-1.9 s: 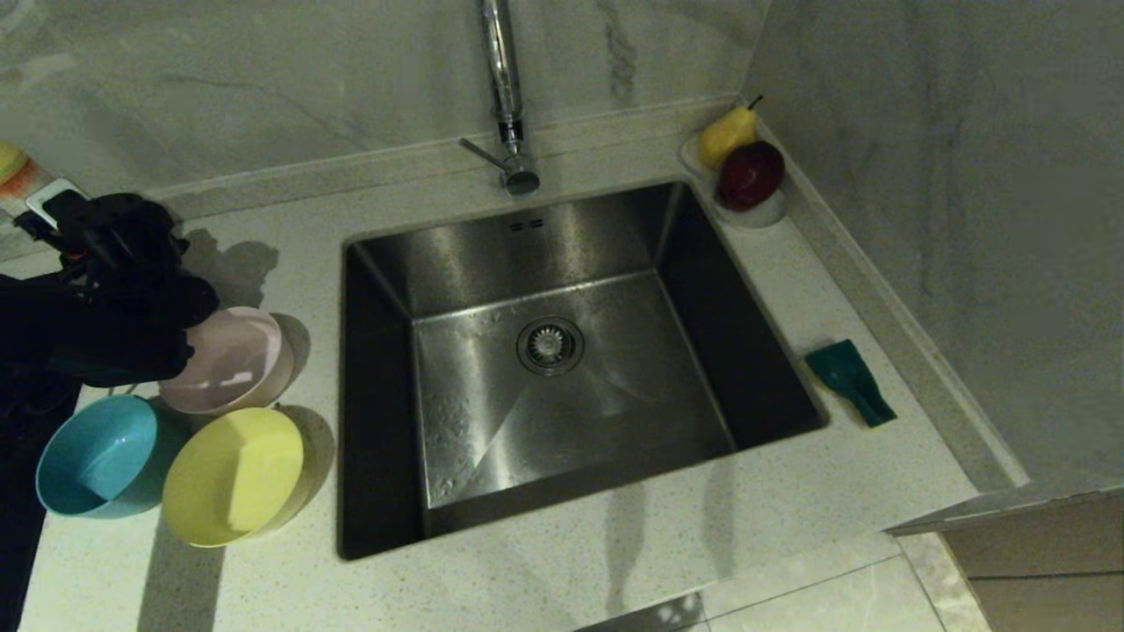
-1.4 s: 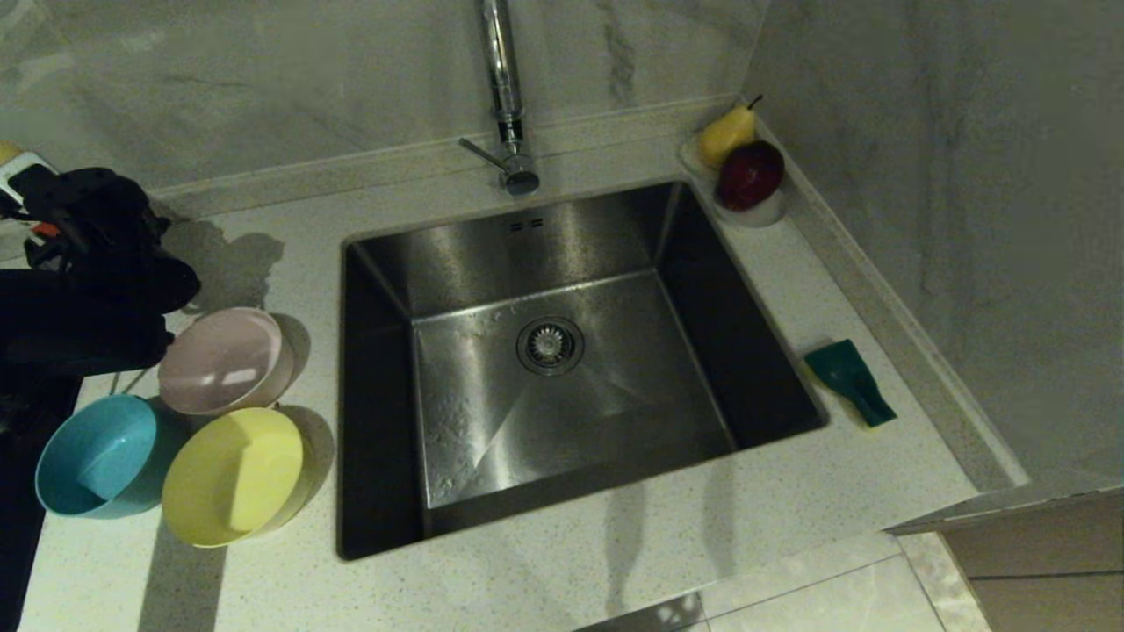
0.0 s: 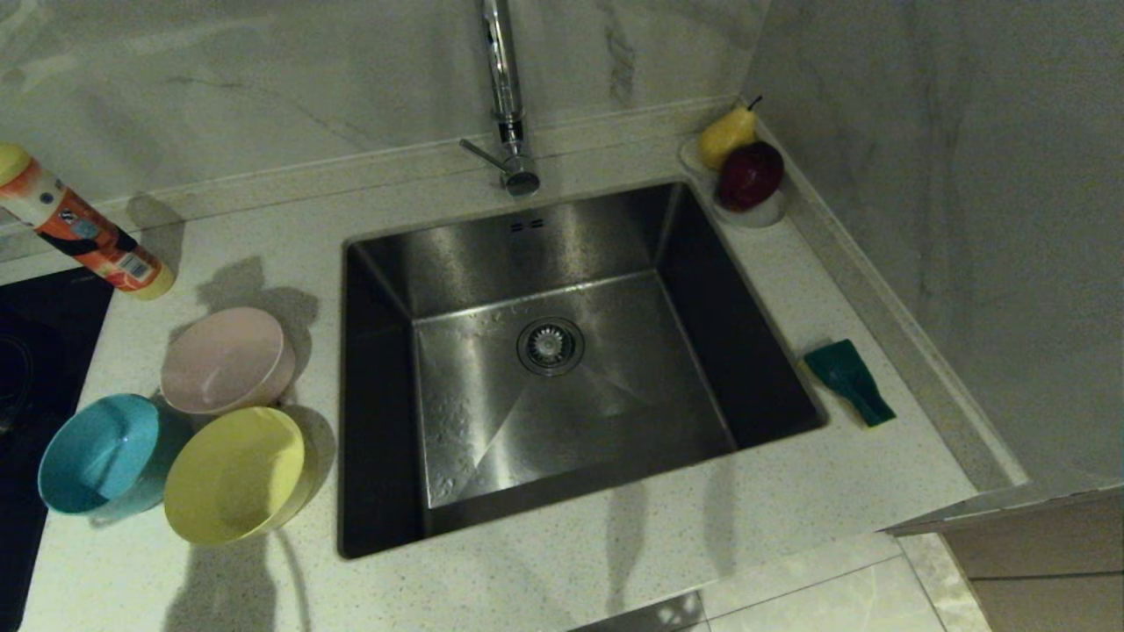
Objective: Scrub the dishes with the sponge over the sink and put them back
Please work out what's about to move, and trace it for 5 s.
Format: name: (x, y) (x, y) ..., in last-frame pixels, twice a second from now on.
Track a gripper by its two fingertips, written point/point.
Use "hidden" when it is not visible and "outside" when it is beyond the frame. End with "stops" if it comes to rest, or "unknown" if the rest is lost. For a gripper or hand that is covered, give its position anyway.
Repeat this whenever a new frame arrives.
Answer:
robot's left gripper: outside outside (105, 325)/(106, 324) (260, 207)/(260, 206) (370, 190)/(371, 189) (419, 180)/(419, 180) (433, 164)/(434, 163) (439, 153)/(439, 152) (453, 141)/(454, 140) (456, 168)/(457, 168) (444, 132)/(445, 132)

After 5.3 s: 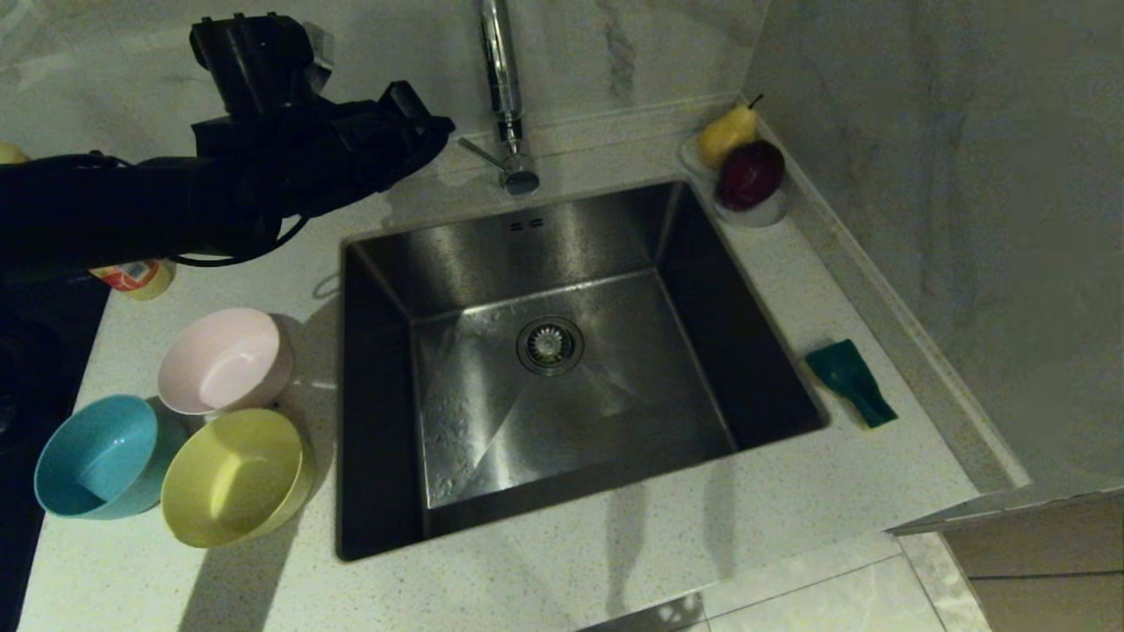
robot's left gripper: (444, 125)/(445, 125) (452, 129)/(453, 128) (458, 145)/(459, 144) (459, 147)/(460, 147) (451, 128)/(452, 128) (457, 135)/(458, 134) (474, 144)/(475, 144) (473, 159)/(474, 159) (421, 98)/(422, 98) (296, 98)/(298, 97) (37, 207)/(39, 206)

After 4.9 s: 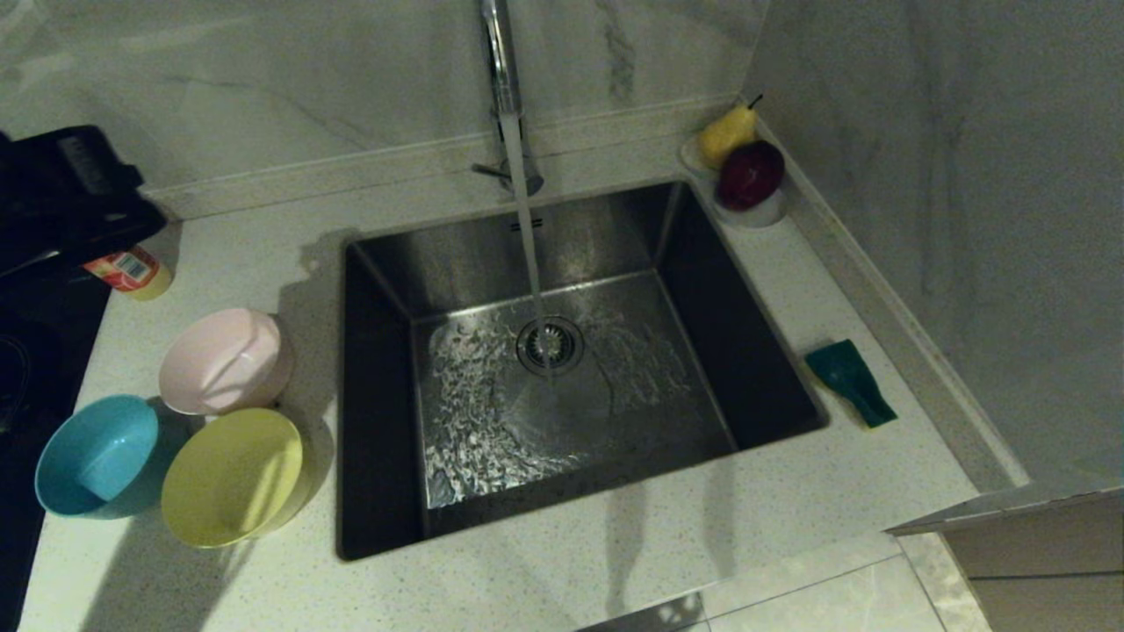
robot's left gripper: (127, 176)/(129, 176) outside outside outside outside outside stops

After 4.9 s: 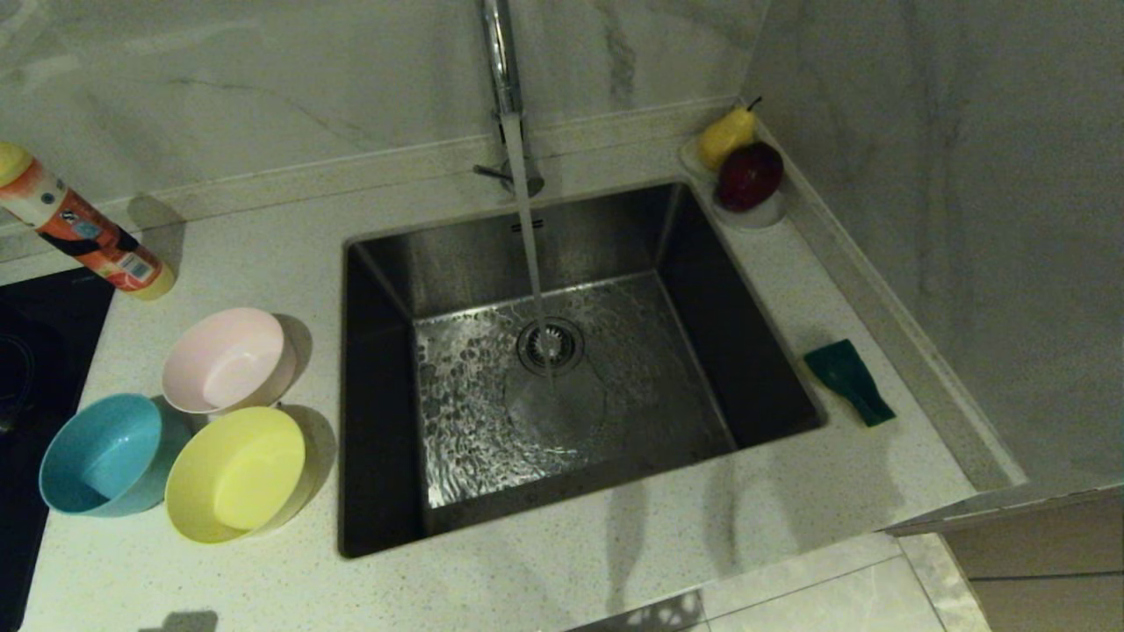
robot's right gripper: outside (1036, 446)/(1037, 445) (945, 492)/(980, 476) (883, 504)/(946, 477) (853, 490)/(921, 463) (844, 469)/(912, 441) (827, 443)/(893, 409) (826, 442)/(890, 406) (830, 442)/(893, 401) stops

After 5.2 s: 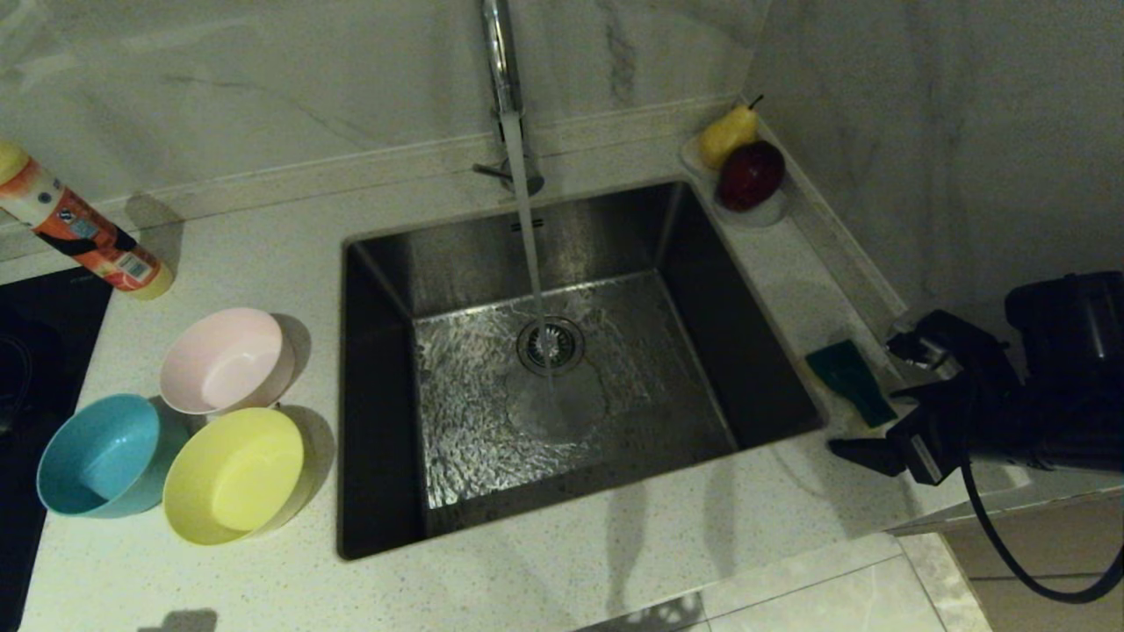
green and yellow sponge: (848, 383) (849, 383) (850, 384) (859, 385) (886, 385) (913, 386) (875, 441) (793, 432) (755, 433) (735, 468) (727, 477)
robot's right gripper: (832, 451)/(893, 405) (826, 438)/(887, 393) (832, 429)/(876, 396) (854, 405)/(855, 404) (864, 402)/(866, 401) (914, 409)/(916, 408) (878, 477)/(879, 476) (785, 449)/(786, 448) (758, 458)/(760, 457) (744, 501)/(746, 499) (718, 524)/(719, 523)

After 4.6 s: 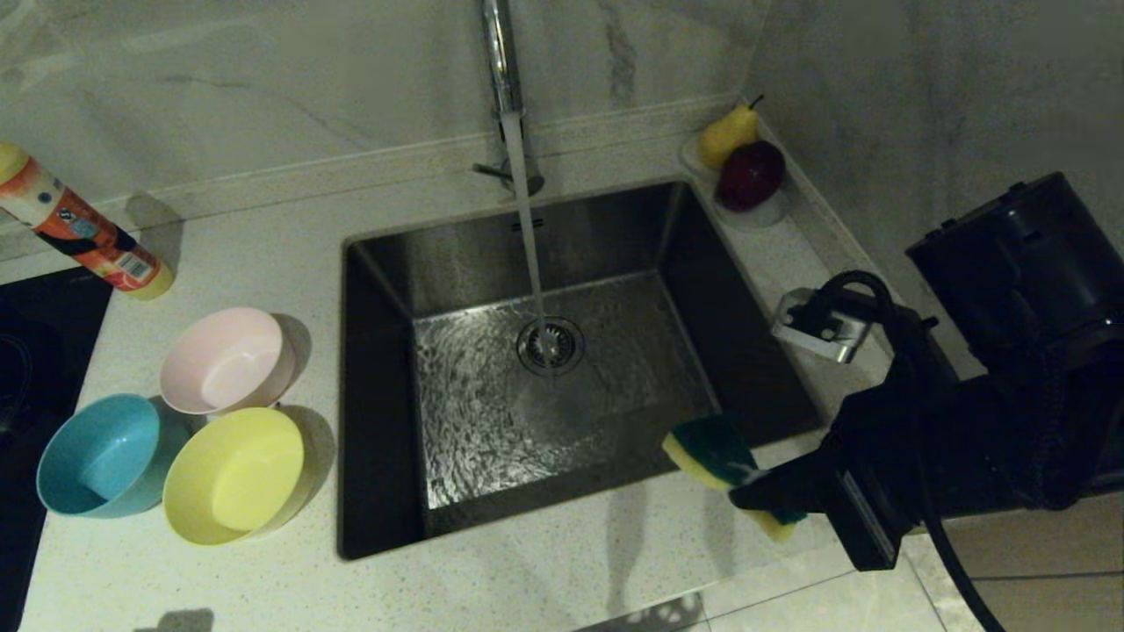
green and yellow sponge: (732, 474) (726, 477) (726, 478) (734, 479) (732, 487) (723, 492) (717, 490) (713, 485) stops
blue bowl: (111, 456) (111, 456) (111, 456) (111, 456) (111, 456) (111, 456) (110, 457) (109, 458) (105, 459) (91, 460) (78, 462)
robot's left gripper: outside outside outside outside outside outside outside/(44, 448) outside/(79, 463) (12, 563)/(100, 481) (25, 556)/(93, 494) (42, 512)/(46, 509)
robot's right gripper: (737, 504)/(738, 503) (719, 523)/(720, 521) (729, 505)/(730, 503) (739, 508)/(740, 507) (735, 514)/(736, 513) (725, 522)/(727, 520) (721, 523)/(722, 522) (714, 519)/(715, 518) (713, 501)/(714, 500) stops

